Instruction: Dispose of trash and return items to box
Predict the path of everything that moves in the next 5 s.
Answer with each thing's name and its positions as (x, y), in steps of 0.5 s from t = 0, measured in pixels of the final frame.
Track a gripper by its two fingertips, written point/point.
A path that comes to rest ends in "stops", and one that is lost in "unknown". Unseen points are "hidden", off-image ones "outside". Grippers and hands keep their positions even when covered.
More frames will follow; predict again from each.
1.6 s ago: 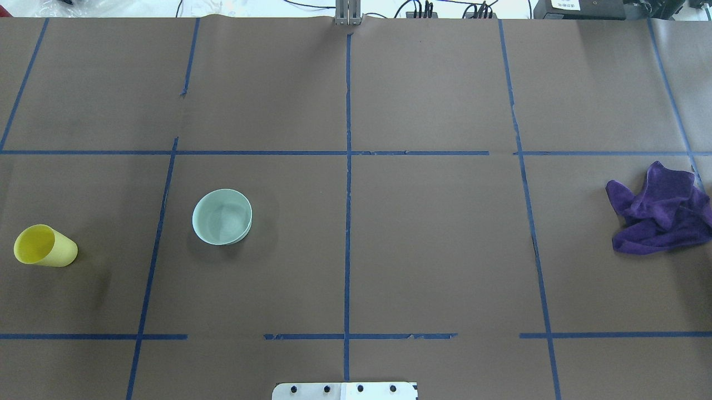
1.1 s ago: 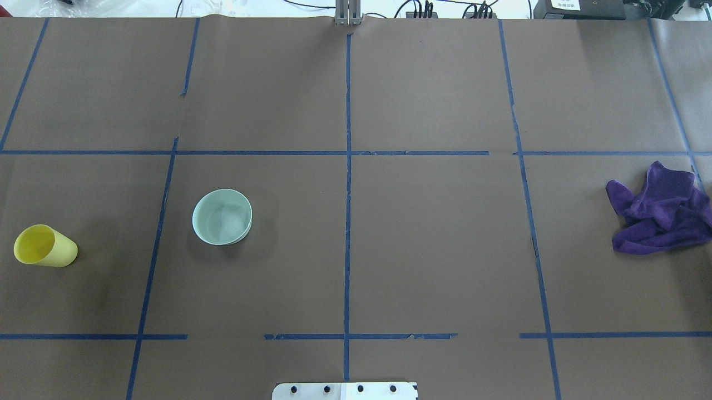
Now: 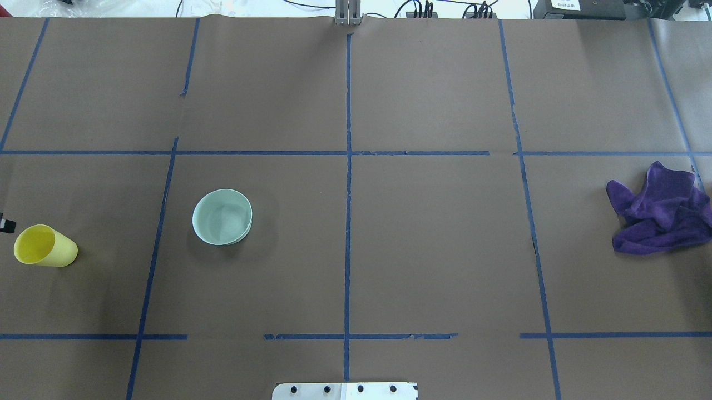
yellow cup: (46, 246) (46, 246) (46, 246) (46, 240) (43, 227) (31, 206) hidden hidden hidden hidden hidden
purple cloth: (662, 211) (662, 211) (662, 211) (662, 211) (662, 211) (662, 211) (662, 211) (662, 211) (661, 211) (655, 214) (645, 217)
left gripper: (14, 228)/(0, 230) (24, 237)/(11, 240) (33, 247)/(22, 250) (37, 245)/(28, 248) (33, 231)/(27, 233) (19, 210)/(13, 212) outside outside outside outside outside
right gripper: outside outside outside outside outside (686, 165)/(708, 170) (650, 180)/(693, 187) (630, 199)/(669, 206) (628, 206)/(665, 212) (641, 205)/(657, 209) (648, 202)/(654, 205)

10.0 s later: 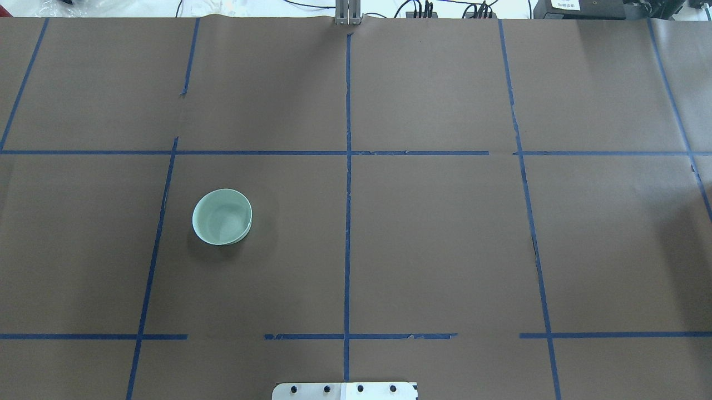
pale green bowl: (222, 217) (222, 217) (222, 217) (222, 217) (222, 217) (220, 213) (217, 207) (184, 175) (95, 141) hidden hidden
left gripper: outside outside (143, 188)/(101, 194) (176, 205)/(146, 210) (208, 222)/(191, 225) (213, 223)/(203, 226) (202, 215)/(196, 217) (165, 181)/(160, 183) (74, 144)/(68, 146) outside outside

